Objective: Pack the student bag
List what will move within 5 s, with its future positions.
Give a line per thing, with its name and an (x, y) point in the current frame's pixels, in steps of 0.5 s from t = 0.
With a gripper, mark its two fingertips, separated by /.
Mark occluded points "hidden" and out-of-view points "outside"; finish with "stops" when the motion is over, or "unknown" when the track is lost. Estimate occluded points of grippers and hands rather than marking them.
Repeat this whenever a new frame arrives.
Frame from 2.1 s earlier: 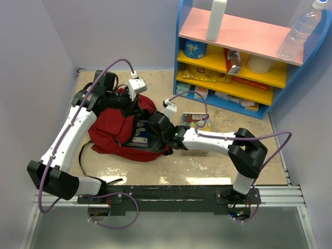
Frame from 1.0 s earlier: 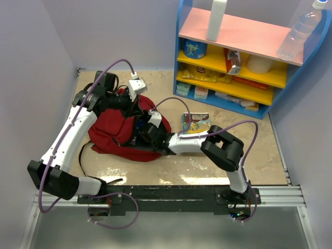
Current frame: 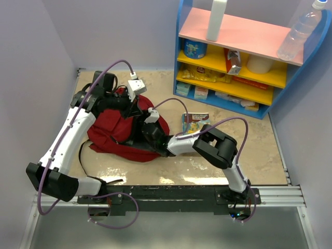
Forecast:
robot's right gripper: (130, 128)/(133, 128) (147, 118)/(160, 117) (198, 121)/(214, 128) (198, 126)/(212, 132) (207, 130)/(207, 131) (212, 133)/(213, 133) (206, 132)/(219, 142) (202, 131)/(210, 141) (209, 134)/(210, 138) (210, 135)/(211, 137) (205, 132)/(206, 134)

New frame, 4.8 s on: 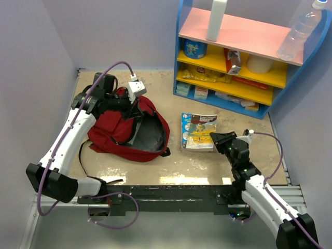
yellow and brown book: (201, 132) (194, 130) (182, 135) (169, 130) (162, 138) (152, 142) (142, 132) (131, 121) hidden hidden hidden
robot's right gripper: (210, 134)/(212, 136) (202, 128)/(203, 130) (192, 129)/(193, 131) (177, 125)/(177, 127) (168, 132)/(169, 134) (158, 135)/(159, 137) (151, 122)/(151, 124) (136, 114)/(138, 116) (133, 110)/(135, 112) (126, 115)/(138, 122) (135, 120)/(139, 123)

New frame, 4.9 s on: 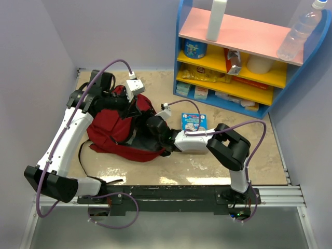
robot's right gripper: (134, 118)/(141, 123) (136, 122)/(137, 123) (126, 123)/(131, 126) (151, 116)/(165, 122) (195, 122)/(211, 129) (192, 122)/(198, 124) (176, 125)/(182, 126) (173, 125)/(179, 126) (175, 124)/(181, 125) (179, 124)/(186, 125) (185, 108)/(200, 114)

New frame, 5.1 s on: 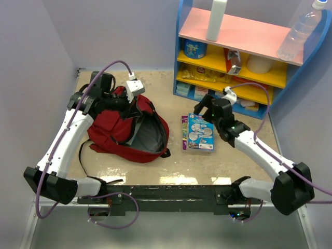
light blue book: (200, 132) (200, 132) (200, 132) (204, 130) (191, 127) (171, 137) (157, 141) (149, 134) (138, 127) (129, 120) (123, 121)
robot's right gripper: (195, 107)/(210, 114) (206, 125)/(220, 134) (201, 129)/(211, 137) (212, 130)/(214, 132) (200, 125)/(202, 127) (182, 130)/(182, 131) (164, 133)/(165, 134) (153, 121)/(153, 123) (142, 117)/(143, 118) (139, 116)/(141, 118) (132, 115)/(137, 118)

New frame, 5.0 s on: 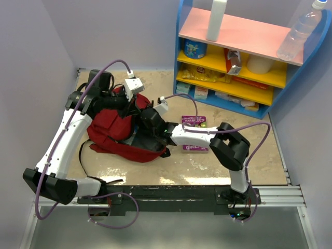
robot's left gripper: (141, 111)/(141, 111) (141, 111)/(141, 111) (141, 111)/(141, 111) (141, 111)/(141, 111) (141, 111)/(141, 111) (139, 106)/(143, 114) (165, 97)/(167, 113) (189, 125)/(193, 136) (184, 122)/(193, 128) (178, 121)/(188, 126) (184, 125)/(192, 130)
robot's right gripper: (133, 114)/(136, 117) (134, 122)/(143, 127) (143, 127)/(143, 127) (133, 128)/(133, 128) (164, 118)/(174, 122) (202, 124)/(215, 133) (206, 130)/(218, 139) (203, 129)/(215, 139) (203, 128)/(215, 138) (204, 131)/(215, 140) (202, 135)/(211, 143)

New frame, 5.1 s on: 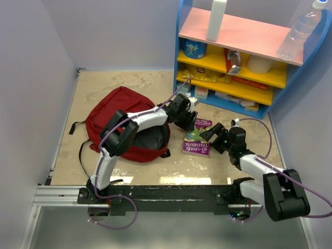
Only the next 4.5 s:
purple Treehouse book: (198, 137) (195, 135) (192, 134) (190, 132) (189, 129) (192, 136) (193, 136) (194, 135) (195, 134) (195, 132)
robot's left gripper: (187, 127)/(193, 130) (188, 125)/(193, 128) (188, 123)/(193, 126) (190, 123)/(190, 123) (191, 123)/(191, 123) (193, 125)/(193, 125) (193, 124)/(196, 126) (183, 98)/(192, 113) (150, 115)/(160, 132) (139, 111)/(150, 128)
robot's right gripper: (200, 134)/(209, 143) (198, 132)/(205, 141) (194, 135)/(200, 143) (192, 131)/(198, 137) (192, 127)/(197, 133) (190, 134)/(198, 142) (194, 136)/(196, 138) (196, 133)/(198, 135) (194, 131)/(196, 132) (194, 131)/(196, 132)

